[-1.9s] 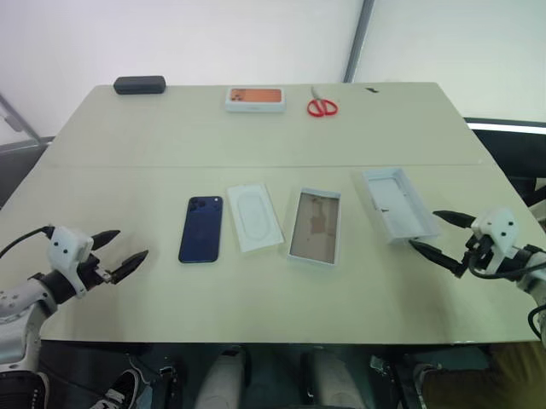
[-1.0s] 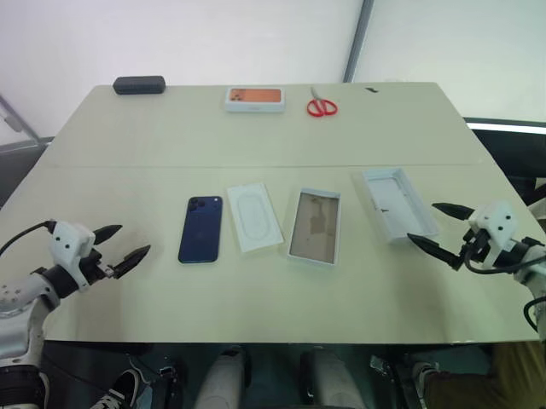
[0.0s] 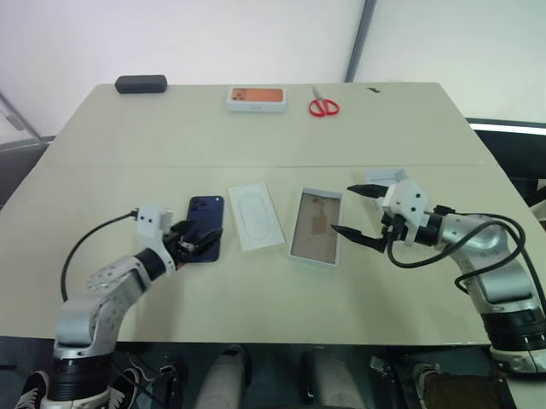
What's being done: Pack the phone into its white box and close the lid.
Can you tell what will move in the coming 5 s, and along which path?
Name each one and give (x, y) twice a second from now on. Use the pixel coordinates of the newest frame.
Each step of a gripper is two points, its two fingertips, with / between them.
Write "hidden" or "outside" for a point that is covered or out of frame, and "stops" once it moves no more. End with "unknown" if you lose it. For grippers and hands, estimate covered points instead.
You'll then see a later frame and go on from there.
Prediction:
white insert tray: (255, 216) (256, 216) (253, 213) (257, 214) (258, 214) (258, 212) (255, 207) (250, 198) (246, 191) (248, 184) (251, 183)
left gripper: (196, 221)/(224, 229) (233, 225)/(258, 227) (241, 230)/(263, 227) (240, 226)/(257, 220) (254, 222)/(266, 216) (255, 225)/(261, 222) (250, 223)/(254, 220) (240, 218)/(243, 216) (232, 213)/(235, 211) (235, 208)/(237, 206) (236, 206)/(239, 204)
right gripper: (346, 188)/(330, 226) (344, 188)/(327, 225) (345, 188)/(327, 224) (344, 188)/(326, 224) (344, 187)/(325, 222) (345, 187)/(326, 222) (334, 198)/(318, 233) (316, 217)/(305, 252) (302, 243)/(299, 264) (296, 244)/(294, 258) (295, 237)/(291, 261)

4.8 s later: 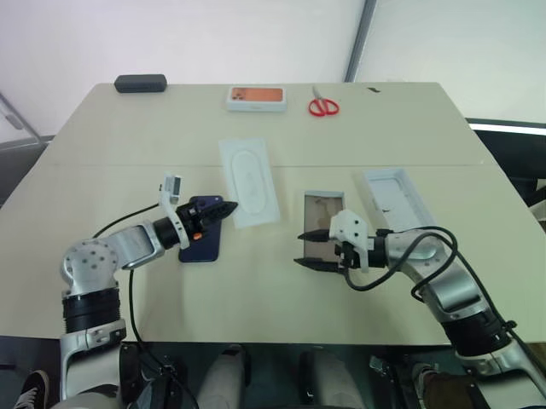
white insert tray: (250, 182) (252, 184) (254, 186) (260, 192) (276, 208) (285, 212) (286, 220) (286, 220) stops
white box base with brown interior: (325, 228) (311, 226) (298, 223) (287, 222) (287, 222) (287, 222) (287, 222) (287, 222) (287, 222) (284, 222) (282, 222)
left gripper: (235, 205)/(238, 204) (238, 207)/(240, 205) (240, 208)/(243, 207) (245, 213)/(248, 211) (259, 228)/(263, 226) (266, 227)/(270, 226) (261, 219)/(271, 219) (237, 208)/(255, 216) (239, 212)/(256, 223) (229, 216)/(247, 222) (190, 220)/(199, 219)
right gripper: (297, 238)/(293, 260) (291, 237)/(288, 263) (286, 235)/(283, 266) (290, 231)/(286, 265) (323, 217)/(316, 249) (319, 213)/(311, 245) (304, 209)/(297, 235) (282, 218)/(282, 223) (278, 227)/(279, 229) (277, 216)/(278, 217) (234, 222)/(234, 225)

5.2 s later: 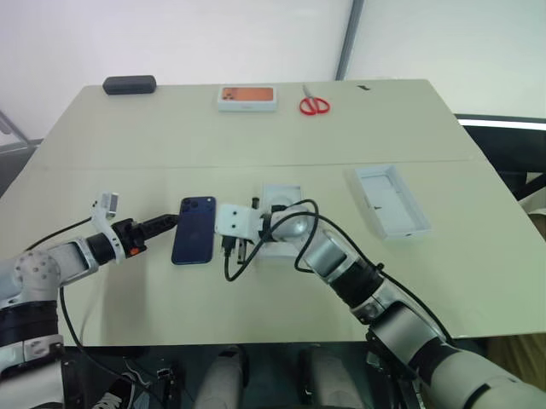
dark blue phone: (195, 230) (202, 230) (208, 229) (210, 230) (217, 229) (218, 229) (217, 228) (212, 226) (210, 225) (209, 219) (208, 213)
left gripper: (175, 222)/(180, 217) (184, 225)/(193, 221) (191, 227)/(201, 223) (195, 231)/(206, 227) (201, 230)/(210, 226) (203, 229)/(211, 226) (205, 230)/(213, 226) (207, 232)/(216, 228) (210, 236)/(218, 232) (211, 231)/(218, 227) (212, 227)/(218, 223)
right gripper: (217, 225)/(217, 228) (222, 227)/(222, 230) (226, 227)/(226, 230) (229, 226)/(229, 229) (234, 224)/(234, 227) (235, 223)/(235, 226) (234, 223)/(234, 226) (231, 224)/(231, 227) (229, 225)/(229, 228) (232, 219)/(229, 234) (235, 213)/(229, 240)

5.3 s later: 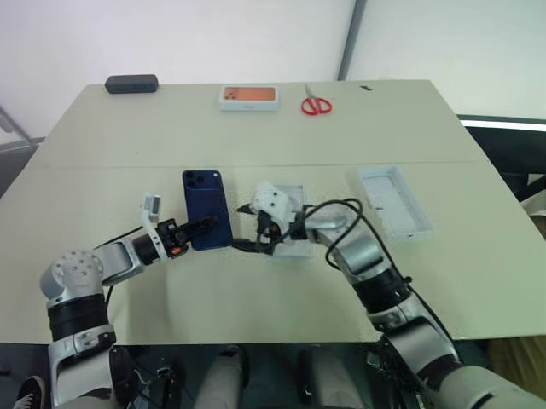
dark blue phone: (207, 210) (213, 209) (217, 210) (219, 209) (219, 208) (221, 205) (224, 199) (235, 209) (260, 223) (266, 228) (268, 231)
white insert tray: (284, 220) (282, 220) (282, 220) (283, 220) (284, 220) (278, 224) (264, 232) (268, 232) stops
white box base with brown interior: (284, 222) (282, 222) (282, 222) (283, 222) (284, 222) (278, 226) (264, 234) (268, 234) stops
left gripper: (213, 224)/(218, 220) (218, 224)/(224, 220) (223, 225)/(229, 221) (224, 224)/(229, 220) (225, 223)/(230, 219) (227, 220)/(232, 216) (231, 215)/(237, 210) (241, 224)/(246, 220) (263, 236)/(269, 232) (265, 234)/(274, 229) (261, 236)/(270, 233)
right gripper: (236, 210)/(229, 243) (275, 229)/(271, 264) (277, 234)/(275, 268) (277, 239)/(274, 263) (275, 244)/(272, 257) (270, 248)/(268, 265) (260, 250)/(256, 278) (293, 224)/(287, 259) (314, 213)/(305, 247) (308, 214)/(299, 249) (305, 215)/(296, 249)

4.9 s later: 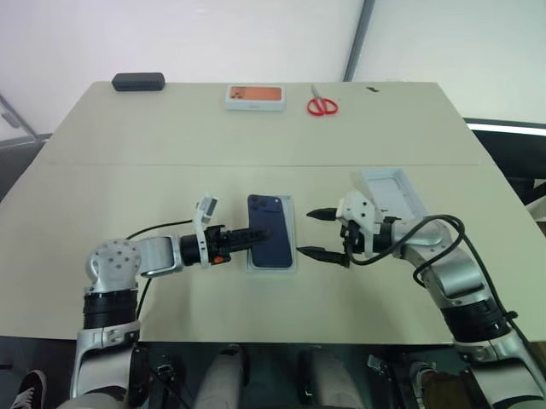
dark blue phone: (270, 231) (262, 229) (266, 229) (271, 233) (273, 233) (281, 232) (306, 225) stops
white box base with brown interior: (270, 234) (270, 234) (271, 234) (271, 234) (273, 234) (281, 233) (306, 227) stops
left gripper: (263, 236)/(272, 233) (252, 234)/(261, 231) (253, 234)/(265, 232) (240, 227)/(249, 224) (240, 227)/(244, 226) (257, 233)/(258, 235) (281, 224)/(283, 227) (287, 225)/(289, 228) (282, 217)/(287, 222) (268, 194)/(286, 209) (270, 196)/(286, 221)
right gripper: (305, 215)/(296, 249) (304, 215)/(295, 249) (301, 214)/(292, 248) (302, 215)/(294, 241) (301, 224)/(297, 237) (305, 233)/(304, 235) (329, 227)/(329, 230) (335, 225)/(335, 228) (339, 217)/(335, 223) (357, 182)/(337, 205) (378, 189)/(355, 208)

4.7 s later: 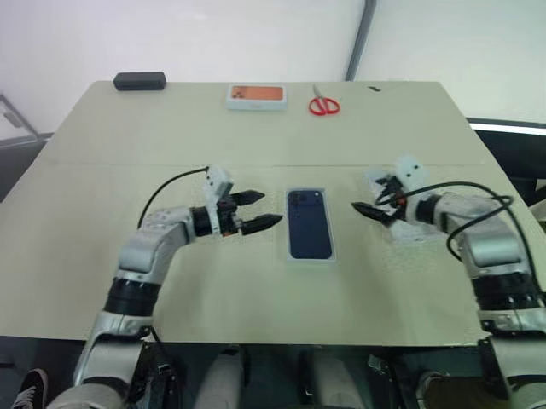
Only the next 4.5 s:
white box lid: (399, 205) (399, 205) (399, 205) (398, 205) (366, 184) (324, 160) (296, 186) (268, 211) (270, 218) (288, 217)
left gripper: (265, 195)/(283, 216) (273, 196)/(288, 224) (274, 199)/(290, 229) (274, 201)/(291, 229) (268, 198)/(287, 225) (257, 193)/(276, 218) (247, 187)/(267, 209) (236, 180)/(259, 200) (256, 192)/(268, 203) (281, 207)/(286, 210)
right gripper: (375, 181)/(352, 204) (379, 195)/(357, 210) (384, 206)/(361, 218) (383, 212)/(370, 219) (354, 196)/(349, 198) (317, 178)/(313, 177) (290, 202)/(286, 200) (264, 225)/(260, 223) (271, 220)/(266, 216) (297, 199)/(292, 193)

